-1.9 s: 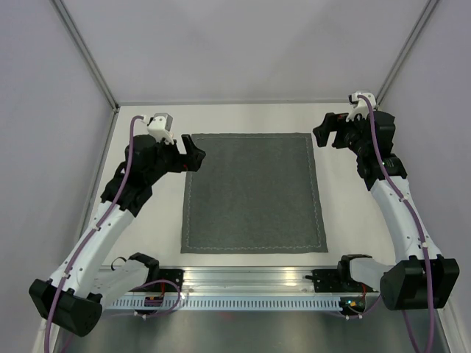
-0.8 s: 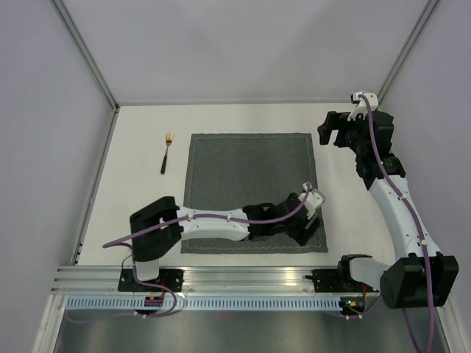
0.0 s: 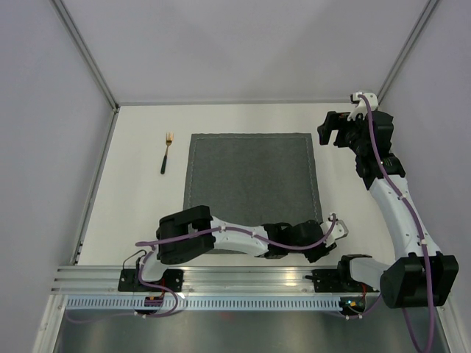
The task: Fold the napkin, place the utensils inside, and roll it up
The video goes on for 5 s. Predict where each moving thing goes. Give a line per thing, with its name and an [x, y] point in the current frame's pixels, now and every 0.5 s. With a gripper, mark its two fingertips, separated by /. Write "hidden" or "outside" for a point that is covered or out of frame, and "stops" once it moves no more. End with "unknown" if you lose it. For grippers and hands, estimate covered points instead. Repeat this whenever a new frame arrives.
robot's left gripper: [325, 246]/[328, 253] [323, 251]/[325, 256] [322, 250]/[326, 258] [321, 248]/[325, 256] [323, 249]/[323, 249] [323, 249]/[323, 249] [322, 243]/[327, 251] [325, 244]/[330, 255] [325, 246]/[328, 251] [325, 245]/[325, 245] [321, 218]/[321, 218]

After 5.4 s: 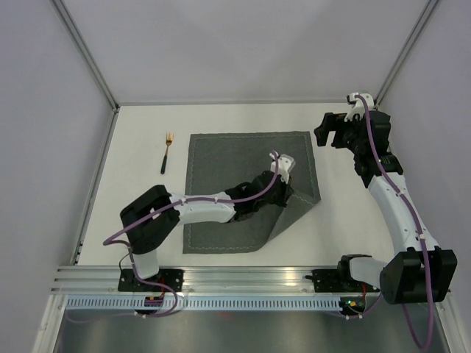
dark grey napkin: [247, 189] [237, 181] [230, 175] [229, 174] stops
robot's left gripper: [293, 190]/[293, 190] [245, 155]/[245, 155] [217, 140]/[217, 140] [211, 131]/[211, 131] [206, 130]/[206, 130] [203, 126]/[203, 126] [201, 126]/[201, 126] [199, 127]/[199, 127] [198, 128]/[198, 128] [195, 127]/[195, 127] [195, 131]/[197, 130]

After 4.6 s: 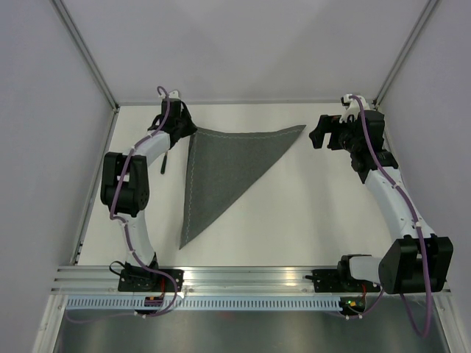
gold fork with dark handle: [166, 153] [166, 153] [166, 153] [166, 153] [166, 153] [165, 153] [163, 153] [173, 145] [204, 141] [242, 158] [249, 172]
robot's left gripper: [195, 128]/[195, 128] [195, 131]/[198, 130] [180, 133]/[193, 127] [158, 150]/[168, 145] [159, 162]/[167, 158] [162, 159]/[166, 157] [164, 157]/[164, 157] [166, 153]/[166, 153] [203, 145]/[204, 145] [241, 161]/[241, 161] [246, 175]/[247, 176]

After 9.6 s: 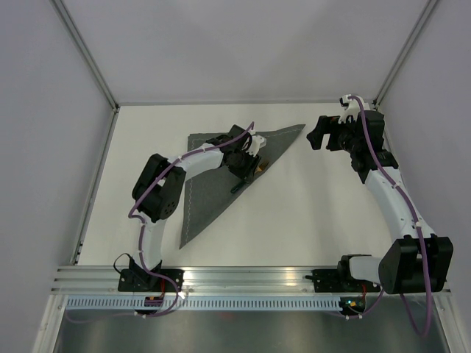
robot's left gripper: [245, 176]/[252, 181] [248, 178]/[254, 182] [248, 180]/[255, 184] [250, 171]/[258, 176] [249, 155]/[259, 159] [236, 153]/[247, 158] [231, 158]/[242, 163] [230, 159]/[241, 164] [231, 157]/[242, 162] [215, 152]/[227, 153] [195, 140]/[209, 139]
robot's right gripper: [309, 135]/[331, 132] [309, 135]/[331, 133] [309, 135]/[331, 133] [308, 135]/[331, 133] [297, 134]/[313, 138] [300, 126]/[312, 135] [299, 124]/[306, 132] [299, 128]/[301, 130] [295, 122]/[295, 122] [273, 122]/[273, 122] [239, 155]/[239, 155]

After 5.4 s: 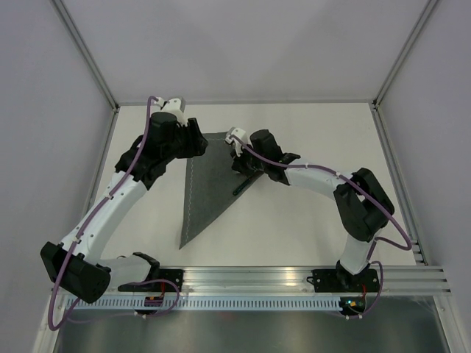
robot's left gripper: [193, 143]/[207, 142] [193, 145]/[207, 144] [191, 144]/[206, 143] [175, 133]/[193, 130] [149, 132]/[168, 127] [150, 137]/[170, 131] [150, 137]/[170, 132] [152, 139]/[171, 133] [152, 138]/[172, 132] [158, 136]/[177, 130] [165, 131]/[183, 126]
robot's right gripper: [233, 166]/[233, 166] [230, 179]/[236, 170] [223, 185]/[231, 171] [212, 213]/[215, 197] [198, 252]/[195, 234] [185, 256]/[182, 240] [182, 250]/[181, 242] [180, 241]/[180, 241] [179, 222]/[179, 222] [199, 180]/[199, 180] [221, 158]/[221, 158]

